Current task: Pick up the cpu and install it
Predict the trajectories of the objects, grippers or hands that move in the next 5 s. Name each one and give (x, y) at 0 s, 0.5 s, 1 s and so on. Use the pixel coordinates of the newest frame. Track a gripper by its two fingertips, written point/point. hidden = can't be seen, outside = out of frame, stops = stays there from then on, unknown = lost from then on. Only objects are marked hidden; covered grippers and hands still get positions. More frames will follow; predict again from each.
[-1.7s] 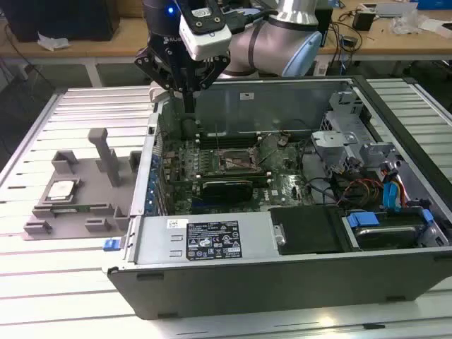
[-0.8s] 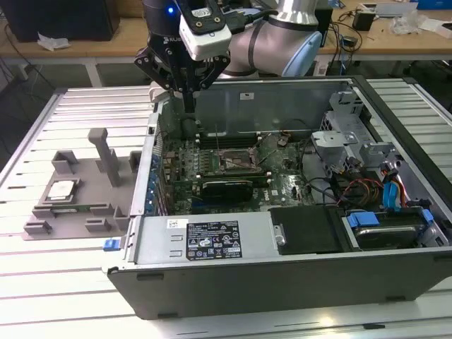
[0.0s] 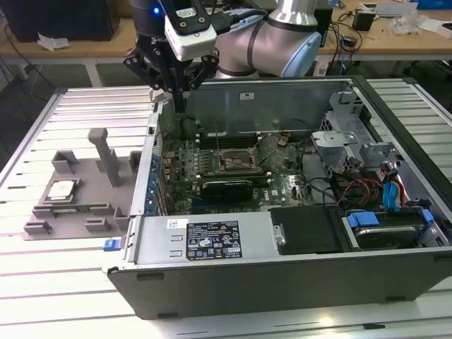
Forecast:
gripper: (181, 110)/(181, 110) (174, 110)/(174, 110) (169, 110)/(169, 110) (163, 110)/(162, 110) (159, 110)/(159, 110) (153, 110)/(153, 110) (149, 110)/(149, 110) (143, 110)/(142, 110) (138, 110)/(137, 110) (132, 111)/(132, 111) (121, 112)/(121, 112)

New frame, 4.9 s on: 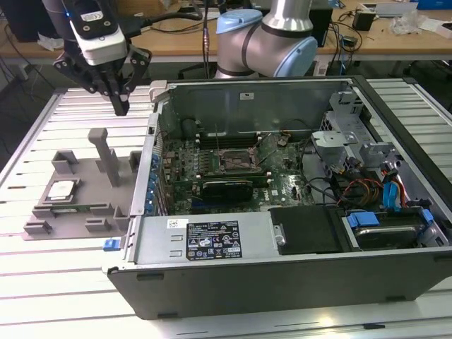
gripper: (123, 112)/(123, 112) (113, 115)/(113, 115) (101, 118)/(101, 118) (94, 121)/(94, 121) (85, 124)/(84, 124) (77, 126)/(77, 126) (71, 131)/(71, 131) (66, 134)/(66, 134) (61, 137)/(61, 137) stops

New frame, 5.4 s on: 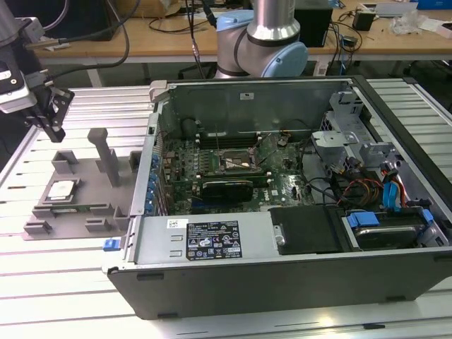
gripper: (59, 138)/(58, 138) (57, 139)/(57, 139) (55, 141)/(55, 141) (54, 144)/(53, 144) (50, 150)/(50, 150) (49, 156)/(49, 156) (50, 161)/(50, 161) (52, 166)/(51, 166) (54, 171)/(53, 171) (55, 175)/(55, 175) (55, 176)/(55, 176)

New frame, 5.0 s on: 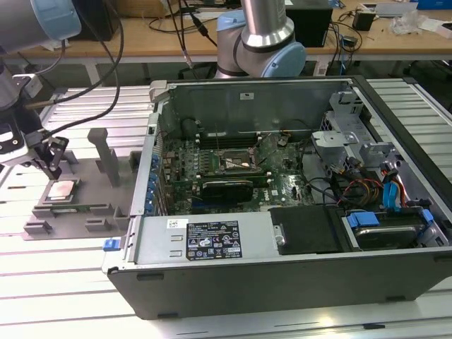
gripper: (55, 176)/(55, 176) (56, 180)/(56, 180) (57, 182)/(56, 182) (57, 182)/(56, 182) (58, 182)/(56, 182) (65, 182)/(48, 182) (70, 182)/(43, 182) (72, 185)/(44, 186) (73, 185)/(45, 187) (74, 187)/(46, 190) (75, 188)/(47, 190)

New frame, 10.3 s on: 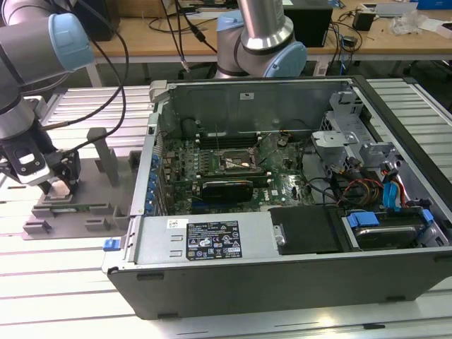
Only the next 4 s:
gripper: (72, 188)/(50, 189) (72, 187)/(49, 189) (73, 187)/(48, 189) (73, 187)/(47, 189) (73, 187)/(47, 189) (72, 188)/(49, 189) (71, 186)/(48, 188) (69, 184)/(47, 186) (67, 180)/(44, 182)

